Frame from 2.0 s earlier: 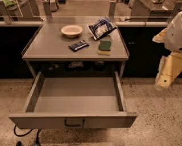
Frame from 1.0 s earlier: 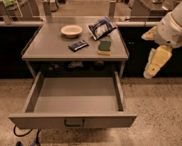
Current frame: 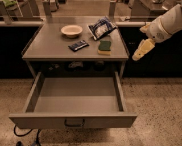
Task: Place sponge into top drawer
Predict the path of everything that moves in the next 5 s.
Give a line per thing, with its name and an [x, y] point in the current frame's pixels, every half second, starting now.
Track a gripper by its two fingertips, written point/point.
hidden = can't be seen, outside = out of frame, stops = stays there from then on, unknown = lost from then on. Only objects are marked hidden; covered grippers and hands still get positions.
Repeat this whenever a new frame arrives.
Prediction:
robot gripper with yellow fingers: [134, 59]/[140, 30] [133, 55]/[144, 30] [132, 54]/[143, 32] [130, 53]/[139, 33] [123, 51]/[129, 36] [118, 46]/[123, 31] [115, 44]/[120, 29] [114, 46]/[118, 30] [112, 47]/[115, 31] [111, 48]/[115, 33] [109, 49]/[114, 34]

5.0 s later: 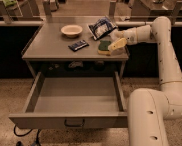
green and yellow sponge: [105, 48] [105, 48] [105, 47] [104, 47] [104, 46] [107, 46] [115, 43] [121, 37] [128, 32] [135, 28] [143, 29]
robot gripper with yellow fingers: [109, 49]/[114, 34] [103, 51]/[108, 37] [102, 52]/[107, 39] [101, 51]/[106, 39] [100, 50]/[105, 40] [103, 50]/[108, 39] [112, 47]/[117, 35] [117, 42]/[123, 29] [122, 37]/[129, 22] [128, 35]/[136, 18] [135, 39]/[146, 15]

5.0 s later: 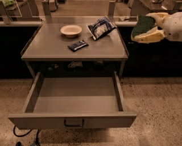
green and yellow sponge: [143, 29] [140, 46] [139, 49] [126, 63] [110, 85] [102, 94] [102, 94] [99, 93] [93, 91] [89, 90] [88, 90]
robot gripper with yellow fingers: [135, 39]/[146, 15] [132, 56]/[142, 33] [131, 60]/[141, 36] [120, 74]/[127, 51] [106, 96]/[110, 73] [99, 104]/[102, 83] [99, 105]/[102, 83] [96, 103]/[98, 82] [92, 100]/[92, 80] [89, 99]/[87, 80] [88, 99]/[87, 80]

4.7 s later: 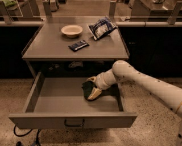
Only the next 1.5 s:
robot gripper with yellow fingers: [88, 99]/[87, 80] [88, 99]/[87, 80] [89, 101]/[87, 78] [91, 104]/[88, 75]

